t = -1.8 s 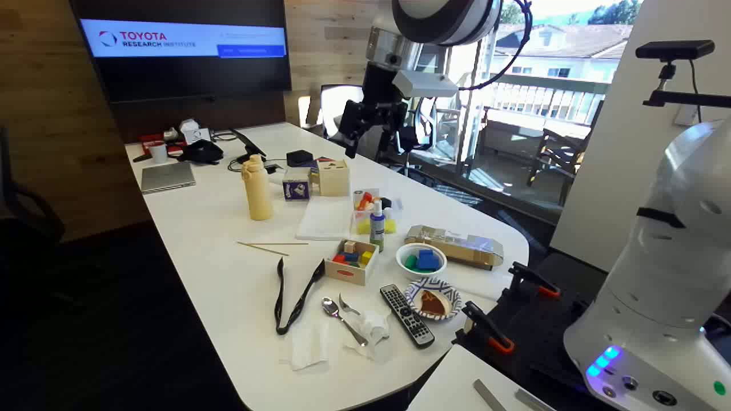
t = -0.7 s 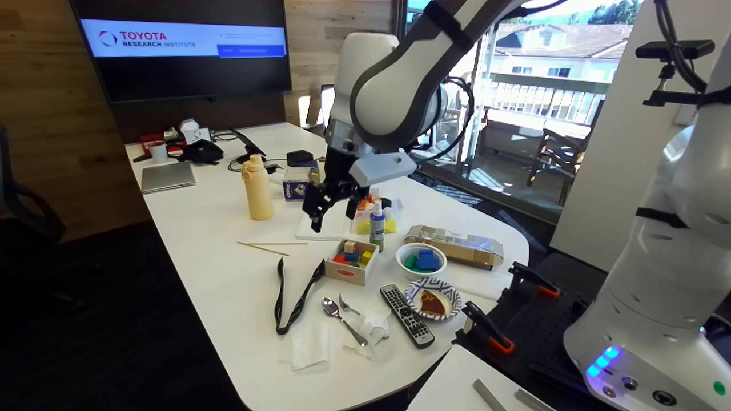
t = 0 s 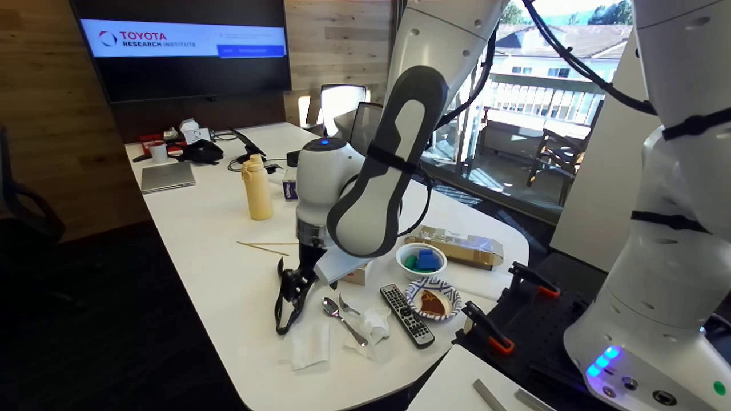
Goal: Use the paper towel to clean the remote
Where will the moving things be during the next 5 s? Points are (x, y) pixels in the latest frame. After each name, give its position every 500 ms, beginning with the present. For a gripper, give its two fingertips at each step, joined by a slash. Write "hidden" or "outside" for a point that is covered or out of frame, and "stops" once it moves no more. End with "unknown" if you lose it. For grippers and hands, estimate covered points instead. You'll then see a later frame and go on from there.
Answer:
white paper towel: (308, 345) (308, 345) (308, 345) (308, 345) (306, 349) (305, 328) (360, 275) (400, 282) (412, 292) (410, 301) (406, 302)
gripper: (331, 286)/(298, 305) (314, 315)/(281, 336) (312, 329)/(280, 352) (321, 344)/(290, 366) (308, 353)/(293, 364) (293, 339)/(292, 340) (352, 284)/(351, 285) (401, 281)/(400, 282) (412, 295)/(411, 295) (401, 304)/(400, 304) (398, 303)/(397, 303)

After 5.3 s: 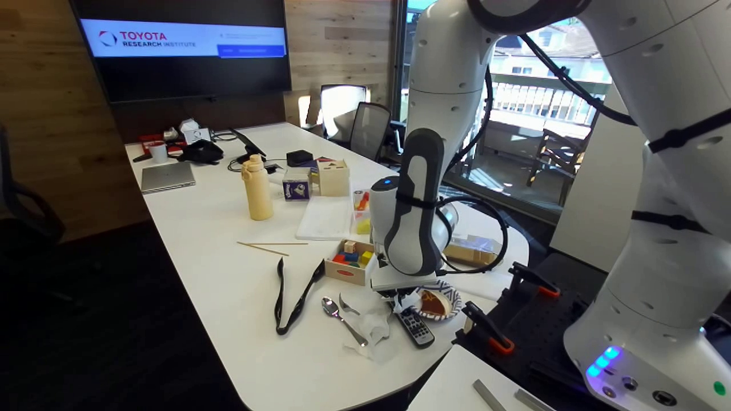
white paper towel: (405, 301) (398, 299) (398, 305) (401, 308) (411, 313) (422, 319) (416, 316) (404, 305) (399, 296) (402, 295) (411, 302)
gripper: (398, 303)/(397, 303) (392, 299)/(391, 300) (394, 310)/(393, 310) (397, 313)/(396, 313) (410, 315)/(409, 315) (430, 325)/(429, 326) (424, 324)/(423, 324) (409, 307)/(408, 307) (401, 296)/(400, 296) (401, 295)/(400, 296) (408, 306)/(407, 307)

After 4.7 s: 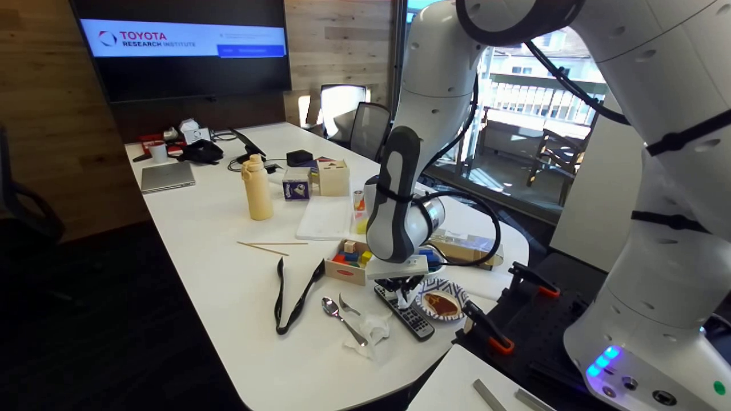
white paper towel: (404, 296) (418, 308) (426, 316) (423, 313) (411, 302) (400, 295) (391, 291) (364, 308) (340, 323) (321, 335) (307, 344)
gripper: (404, 299)/(403, 299) (416, 311)/(415, 311) (429, 324)/(428, 324) (425, 318)/(424, 318) (412, 306)/(411, 306) (399, 299)/(398, 299) (387, 296)/(386, 296) (360, 311)/(359, 311) (329, 329)/(328, 329) (317, 342)/(310, 349) (317, 329)/(299, 350)

